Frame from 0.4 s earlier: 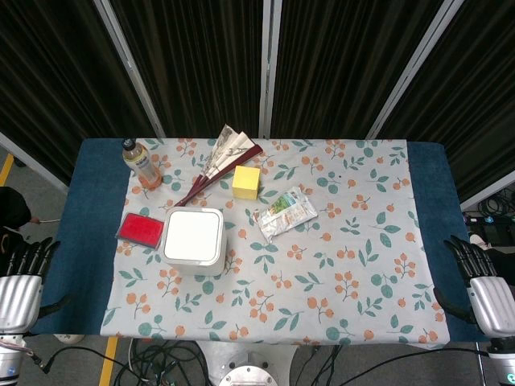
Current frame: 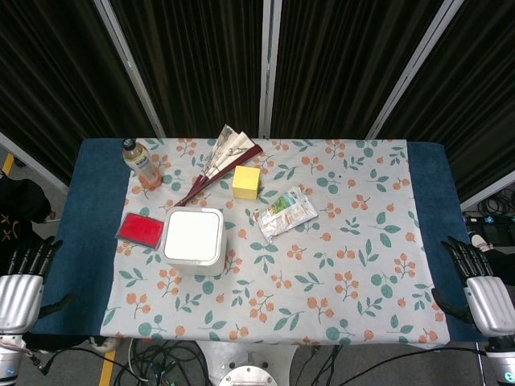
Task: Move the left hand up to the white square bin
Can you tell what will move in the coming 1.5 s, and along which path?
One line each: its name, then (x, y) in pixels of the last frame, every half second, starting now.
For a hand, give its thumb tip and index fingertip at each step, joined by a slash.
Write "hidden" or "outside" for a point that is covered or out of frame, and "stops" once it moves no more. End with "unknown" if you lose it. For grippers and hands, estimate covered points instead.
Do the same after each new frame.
left robot hand: (74, 295)/(62, 241) (132, 288)/(150, 242) (167, 278)/(194, 245) (154, 271)/(173, 234)
right robot hand: (433, 289)/(442, 242) (423, 290)/(428, 244) (426, 289)/(430, 243) (428, 290)/(435, 243)

